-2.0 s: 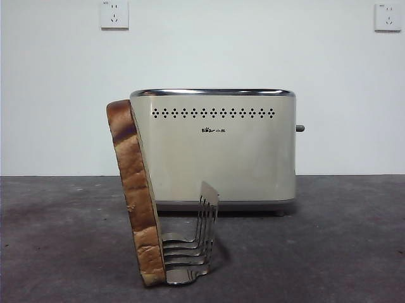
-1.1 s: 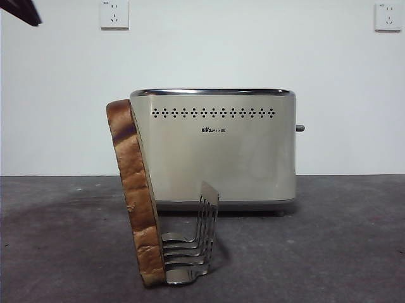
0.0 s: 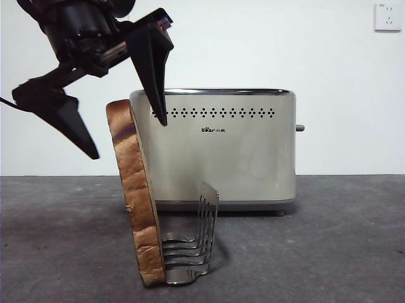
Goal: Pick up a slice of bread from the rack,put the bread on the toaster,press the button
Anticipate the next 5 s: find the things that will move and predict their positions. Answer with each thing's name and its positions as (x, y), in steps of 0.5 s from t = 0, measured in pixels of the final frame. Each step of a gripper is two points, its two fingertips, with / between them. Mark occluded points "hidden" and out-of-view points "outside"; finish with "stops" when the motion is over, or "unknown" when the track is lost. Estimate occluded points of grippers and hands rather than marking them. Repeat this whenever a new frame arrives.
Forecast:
slice of bread: (137, 191) (135, 191) (148, 102) (162, 8) (187, 14) (186, 42) (193, 55) (198, 65) (205, 77) (210, 86) (216, 94)
left gripper: (97, 158)/(166, 125) (123, 139)/(145, 138) (131, 69)/(155, 66) outside outside outside (194, 27)/(192, 29) (203, 44)/(202, 46) (213, 58)/(213, 60) (221, 47)/(217, 49) (230, 8)/(217, 10)

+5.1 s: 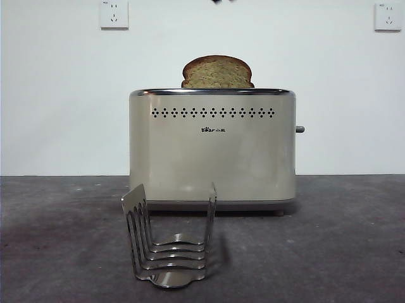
slice of bread: (218, 95) (218, 95) (218, 95) (218, 95) (218, 96) (218, 103) (218, 121) (218, 123) (217, 125) (217, 125) (217, 118)
grey toaster lever: (301, 129) (301, 129) (301, 129) (301, 129) (301, 130) (301, 137) (301, 153) (300, 156) (300, 162) (300, 161) (300, 153)
right gripper: outside (357, 59)/(360, 62) (317, 89)/(319, 91) (304, 98)/(306, 101) (296, 117)/(297, 119) (296, 130)/(298, 132) (297, 147)/(299, 149) (298, 150)/(300, 153) (296, 155)/(298, 157) (296, 154)/(298, 157) (297, 149)/(299, 151)

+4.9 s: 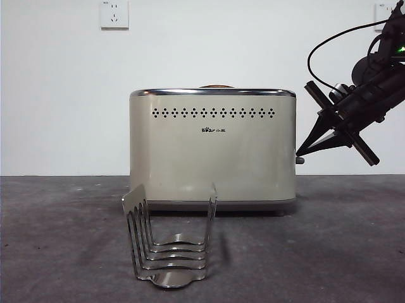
slice of bread: (217, 125) (218, 100) (218, 97) stops
grey toaster lever: (300, 161) (300, 134) (300, 131) stops
right gripper: (296, 153)/(298, 156) (299, 138)/(301, 140) (316, 60)/(319, 62) outside outside outside outside outside outside outside outside

